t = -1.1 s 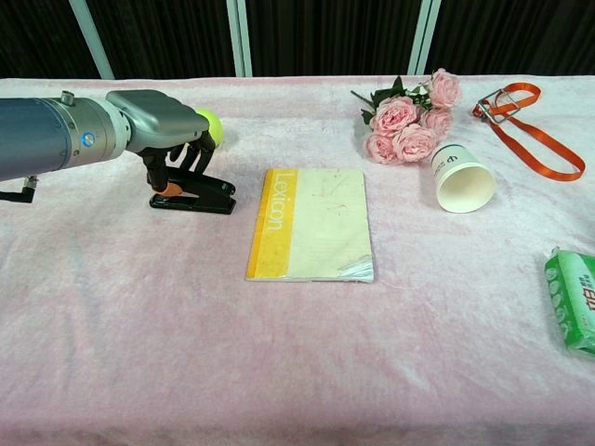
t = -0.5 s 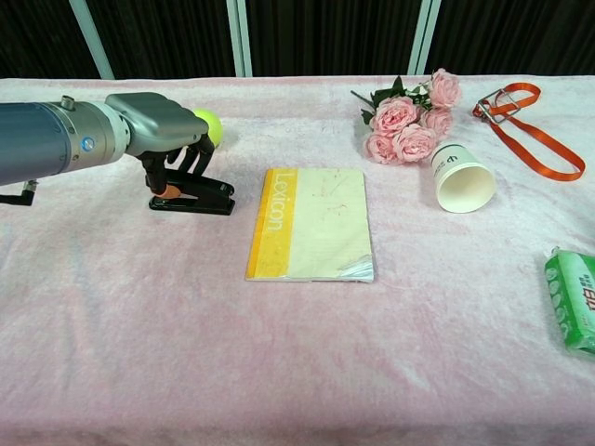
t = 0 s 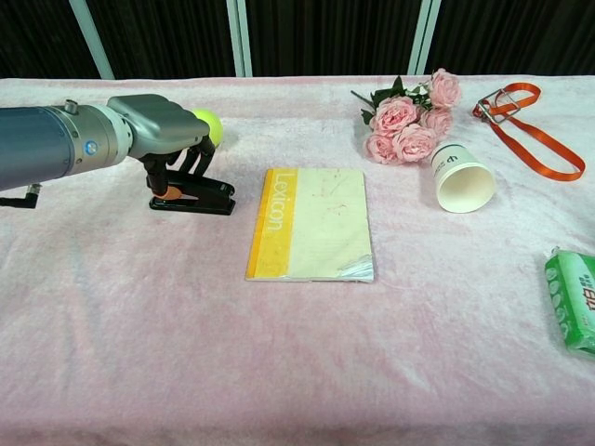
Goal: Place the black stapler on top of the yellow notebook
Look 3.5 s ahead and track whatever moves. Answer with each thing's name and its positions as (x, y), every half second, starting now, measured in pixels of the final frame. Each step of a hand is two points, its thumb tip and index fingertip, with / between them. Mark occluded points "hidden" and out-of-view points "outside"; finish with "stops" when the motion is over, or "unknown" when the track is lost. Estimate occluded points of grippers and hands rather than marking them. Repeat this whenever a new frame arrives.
black stapler: (192, 192) (192, 190) (236, 156) (290, 160) (308, 182) (308, 190) stops
five-fingered robot hand: (180, 194)/(195, 179) (180, 191)/(196, 176) (222, 156)/(237, 139) (279, 160)/(293, 142) (300, 183)/(313, 166) (298, 198)/(321, 166) (283, 187)/(313, 142) (125, 163)/(160, 103)

